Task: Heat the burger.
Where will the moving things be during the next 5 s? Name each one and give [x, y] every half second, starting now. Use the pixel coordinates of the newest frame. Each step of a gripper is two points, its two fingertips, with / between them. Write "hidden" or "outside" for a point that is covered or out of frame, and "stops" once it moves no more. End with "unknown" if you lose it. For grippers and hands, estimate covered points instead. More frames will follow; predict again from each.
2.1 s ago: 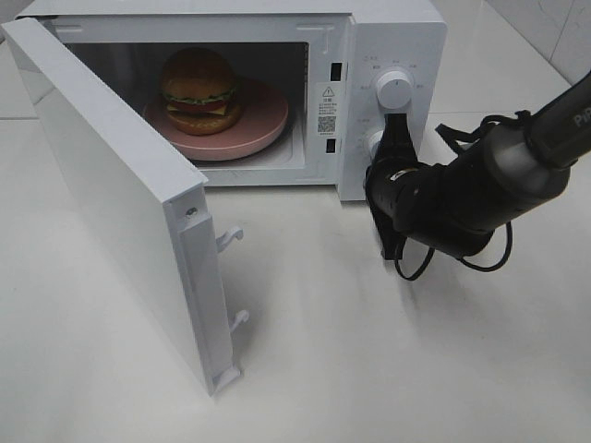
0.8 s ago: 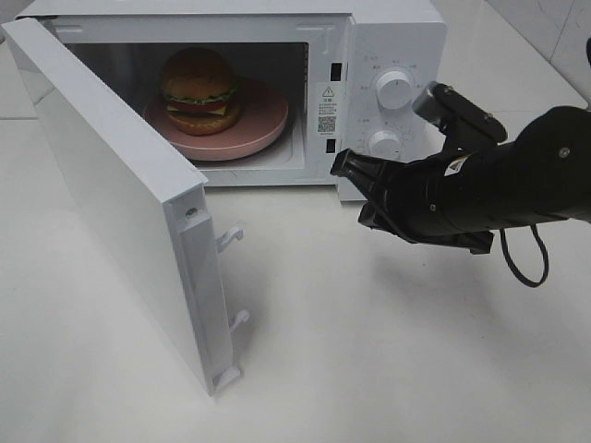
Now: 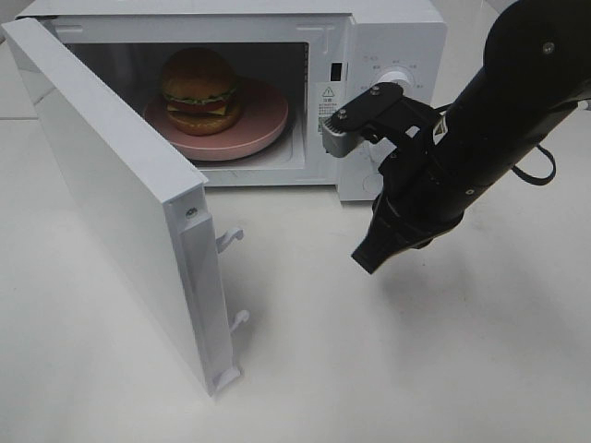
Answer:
toy burger: [199, 92] [199, 92] [199, 92] [199, 92] [199, 92] [199, 92] [199, 92] [199, 92] [202, 93] [209, 93] [213, 97]
pink plate: [216, 120] [216, 120] [216, 120] [216, 120] [216, 120] [216, 120] [216, 120] [216, 120] [217, 122] [223, 123] [228, 127]
right gripper: [392, 191]/[388, 229] [395, 210]/[390, 257] [408, 179]/[410, 225] [368, 173]/[370, 218] [310, 155]/[313, 196] [278, 146]/[281, 184] [259, 144]/[261, 182] [240, 143]/[241, 180] [240, 148]/[241, 174] [245, 152]/[246, 165] [250, 157]/[251, 167]

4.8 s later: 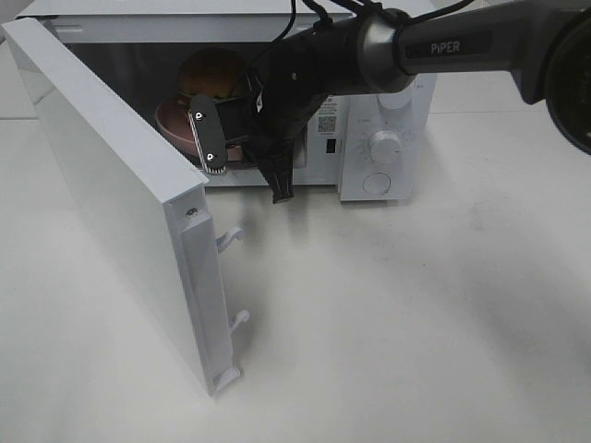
toy burger: [215, 91] [210, 106] [208, 113] [203, 113] [213, 116] [234, 121] [254, 126] [276, 114] [296, 107] [321, 110] [359, 121]
pink plate: [228, 122] [227, 136] [227, 142] [227, 145] [235, 150] [251, 158] [266, 165] [292, 159] [317, 155] [349, 161] [395, 178]
right gripper: [248, 152]/[248, 162] [254, 165]/[255, 174] [260, 170]/[261, 179] [265, 170]/[266, 179] [282, 174]/[282, 184] [306, 182]/[307, 191] [331, 189]/[331, 198] [354, 185]/[355, 196] [381, 185]/[382, 197] [410, 201]/[416, 217] [452, 226]/[463, 248]

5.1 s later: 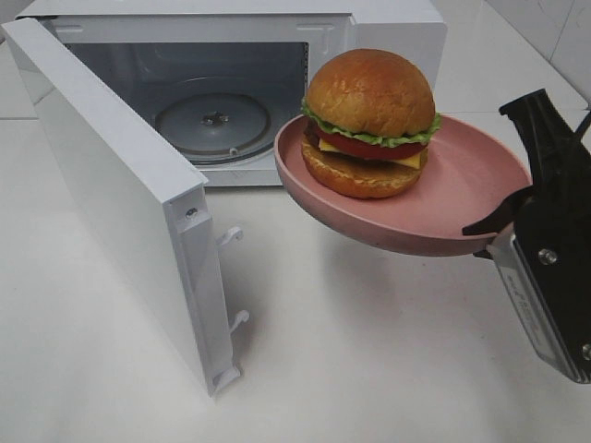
toy burger: [368, 124] [427, 130] [491, 138] [559, 146] [589, 155] hidden hidden hidden hidden hidden hidden
pink plate: [405, 182] [466, 191] [532, 199] [582, 205] [589, 211] hidden hidden hidden hidden hidden hidden
right gripper: [463, 231]/[474, 254] outside outside outside outside outside outside [589, 309]/[589, 325] [589, 325]/[589, 341] [589, 341]/[589, 356] [582, 355]/[578, 369]

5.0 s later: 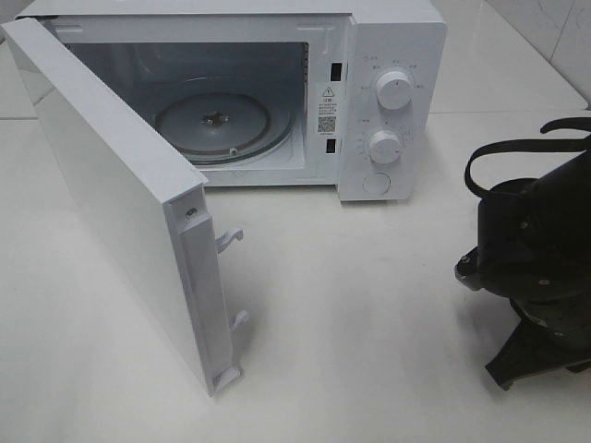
right gripper: [582, 355]/[578, 369] [576, 346]/[559, 375] [573, 325]/[551, 363] [570, 308]/[550, 347] outside outside outside outside outside outside outside

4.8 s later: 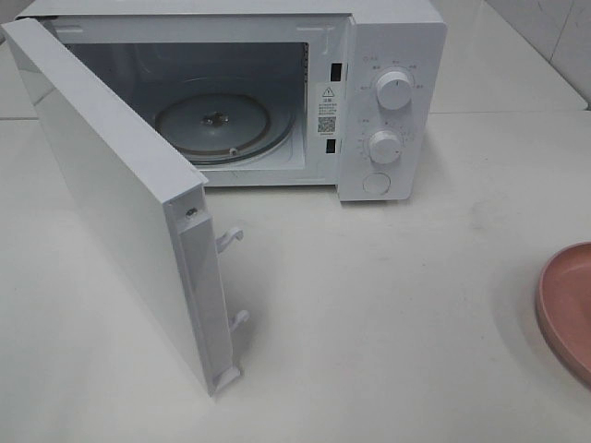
white microwave door: [129, 198] [129, 198] [129, 198] [129, 198] [129, 198] [129, 198] [135, 194] [161, 173] [181, 140] [190, 117] [190, 117]
left gripper: outside outside outside outside outside outside [15, 154]/[18, 164] [91, 155]/[95, 165] [159, 139]/[164, 149] [218, 116]/[224, 125] [263, 102]/[269, 110]

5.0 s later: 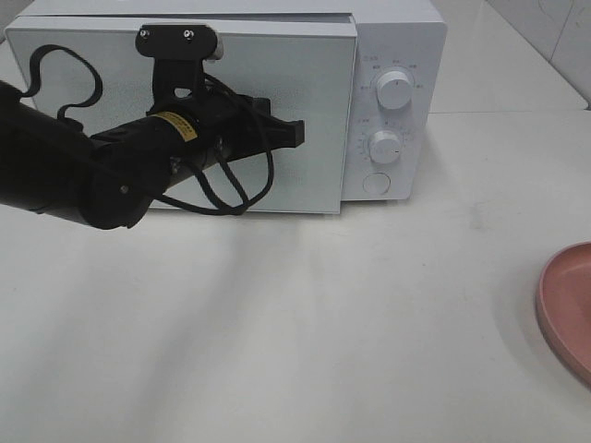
left gripper: [263, 102]/[269, 110] [304, 109]/[310, 114] [307, 92]/[314, 98] [262, 121]/[271, 127] [197, 134]/[207, 139] [78, 92]/[88, 98] outside outside outside outside outside

